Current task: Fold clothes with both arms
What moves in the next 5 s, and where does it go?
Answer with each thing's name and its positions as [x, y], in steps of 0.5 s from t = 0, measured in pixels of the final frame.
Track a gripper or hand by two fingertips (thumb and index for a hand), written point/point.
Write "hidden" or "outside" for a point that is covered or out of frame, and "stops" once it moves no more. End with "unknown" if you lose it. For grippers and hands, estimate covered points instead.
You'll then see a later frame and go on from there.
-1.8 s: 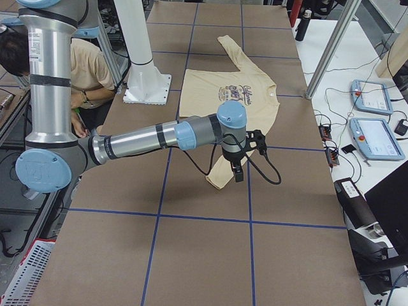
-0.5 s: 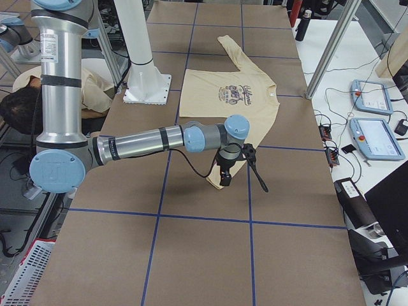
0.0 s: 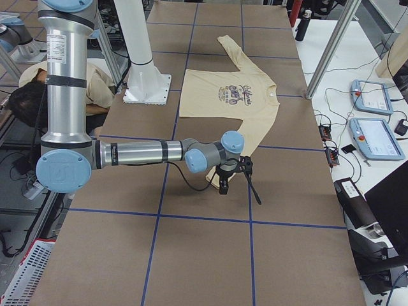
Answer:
pale yellow long-sleeved shirt: [235, 102] [235, 102] [235, 102] [235, 102] [235, 101] [235, 101] [235, 100] [234, 97] [234, 94] [233, 92] [231, 92]
green-handled metal stick: hidden hidden hidden [46, 133] [50, 136] [55, 139] [60, 142] [63, 143] [66, 143] [68, 143] [70, 143]
hand on the left: outside outside outside outside outside outside [79, 168]/[77, 176] [80, 166]/[78, 173] [82, 164]/[80, 170] [77, 154]/[76, 160] [66, 136]/[67, 143]
robot's right gripper: [221, 174]/[221, 192] [224, 178]/[222, 195] [223, 178]/[220, 194] [221, 179]/[218, 193] [220, 182]/[218, 191] [220, 180]/[220, 181] [236, 149]/[236, 149] [261, 103]/[261, 103] [271, 71]/[271, 71] [262, 51]/[262, 52] [256, 54]/[256, 54]

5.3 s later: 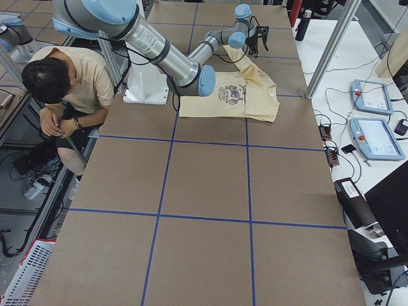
hand on the left: [58, 124]/[61, 132] [62, 125]/[64, 132] [66, 125]/[68, 132] stops
robot's left gripper: outside outside/[227, 0] [229, 9]/[225, 13] [231, 24]/[228, 27] [230, 32]/[228, 35] [228, 36]/[227, 38] [228, 37]/[227, 39] [227, 36]/[226, 38] [227, 36]/[226, 38] [227, 37]/[227, 37] [229, 36]/[229, 36]
robot's right gripper: [257, 54]/[256, 58] [259, 42]/[256, 54] [255, 49]/[249, 62] [249, 60]/[243, 74] [249, 61]/[243, 74] [248, 62]/[242, 76] [247, 62]/[241, 75] [246, 62]/[241, 75] [246, 62]/[240, 75] [246, 62]/[240, 75] [245, 65]/[239, 79]

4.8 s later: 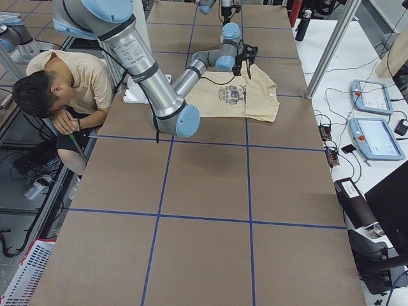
robot's left gripper: [227, 35]/[227, 35] [233, 45]/[233, 45] [237, 64]/[237, 64] [246, 71]/[247, 71] [253, 76]/[253, 76] [254, 83]/[254, 83] [251, 79]/[254, 79] [240, 59]/[243, 58] [239, 54]/[241, 53] stops
robot's right gripper: [245, 62]/[240, 75] [245, 74]/[239, 88] [245, 94]/[240, 108] [245, 102]/[240, 117] [246, 104]/[241, 119] [249, 113]/[244, 130] [244, 111]/[238, 127] [221, 98]/[212, 110] [193, 101]/[184, 111] [187, 105]/[178, 114] [185, 109]/[176, 118]

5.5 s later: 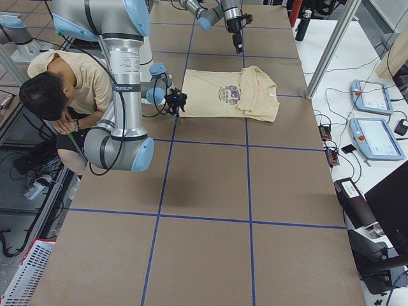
robot's left gripper: [239, 55]/[241, 53] [239, 55]/[241, 54] [224, 56]/[226, 58] [204, 63]/[206, 67] [193, 69]/[196, 72] [188, 70]/[191, 73] [185, 71]/[187, 74] [185, 71]/[187, 73] [186, 71]/[187, 73] [186, 71]/[186, 71] [185, 67]/[185, 68]

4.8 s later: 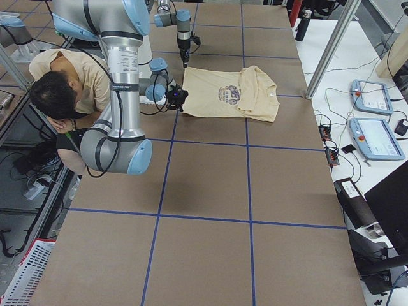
pale yellow long-sleeved shirt: [229, 94] [225, 92] [221, 90] [219, 90] [219, 90] [226, 90] [232, 91] [235, 92] [238, 93] stops
green-handled metal stick: [74, 144] [75, 143] [76, 142] [75, 140] [75, 138] [76, 135] [78, 133] [79, 133] stops
hand on the left: [62, 122]/[64, 129] [66, 120]/[66, 128] [70, 118]/[69, 127] [67, 115]/[67, 124] [65, 112]/[65, 121] [66, 112]/[63, 121] [67, 112]/[63, 121] [70, 112]/[66, 120] [72, 112]/[69, 119] stops
hand on the right: [60, 123]/[57, 129] [63, 123]/[60, 130] [66, 123]/[62, 130] [64, 119]/[61, 126] [63, 115]/[60, 122] [64, 113]/[61, 120] [65, 111]/[63, 118] [67, 110]/[65, 117] stops
robot's left gripper: [185, 69]/[185, 69] [183, 65]/[183, 65] [176, 59]/[176, 59] [174, 56]/[175, 56] [176, 54]/[176, 54] [197, 54]/[197, 54] [217, 48]/[217, 48] [237, 51]/[237, 51] [248, 60]/[248, 60] [251, 65]/[251, 65] [252, 66]/[252, 66]
robot's right gripper: [182, 111]/[182, 111] [180, 107]/[180, 108] [173, 102]/[173, 102] [167, 99]/[167, 99] [173, 98]/[173, 98] [201, 94]/[201, 94] [229, 96]/[229, 96] [253, 101]/[253, 101] [262, 107]/[261, 107] [264, 109]/[263, 109] [264, 109]/[264, 110]

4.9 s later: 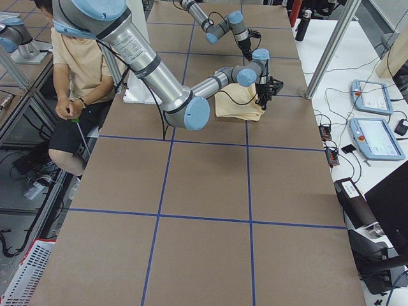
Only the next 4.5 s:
green-handled metal stick: [81, 134] [81, 133] [81, 132] [84, 130] [88, 127] [90, 121] [91, 115] [92, 112] stops
hand on the left: [72, 112]/[69, 119] [73, 111]/[70, 118] [73, 110]/[71, 117] [74, 106]/[72, 113] [76, 100]/[74, 107] [80, 95]/[77, 102] [83, 90]/[79, 97] [85, 87]/[81, 94] [86, 86]/[83, 92] [87, 84]/[84, 90]
hand on the right: [69, 108]/[68, 115] [70, 107]/[68, 114] [71, 106]/[69, 113] [73, 104]/[72, 112] [77, 103]/[76, 109] [79, 99]/[78, 105] [82, 95]/[80, 101] [83, 93]/[81, 98] stops
robot's left gripper: [252, 66]/[252, 66] [251, 65]/[253, 66] [250, 62]/[255, 64] [249, 56]/[254, 58] [248, 54]/[254, 56] stops
robot's right gripper: [264, 110]/[264, 110] [268, 102]/[263, 109] [269, 95]/[261, 105] [249, 93]/[239, 105] [234, 99]/[222, 109] [228, 106]/[216, 114] [224, 108]/[213, 116] [225, 110]/[214, 118] [225, 111]/[215, 119] [222, 113]/[219, 115]

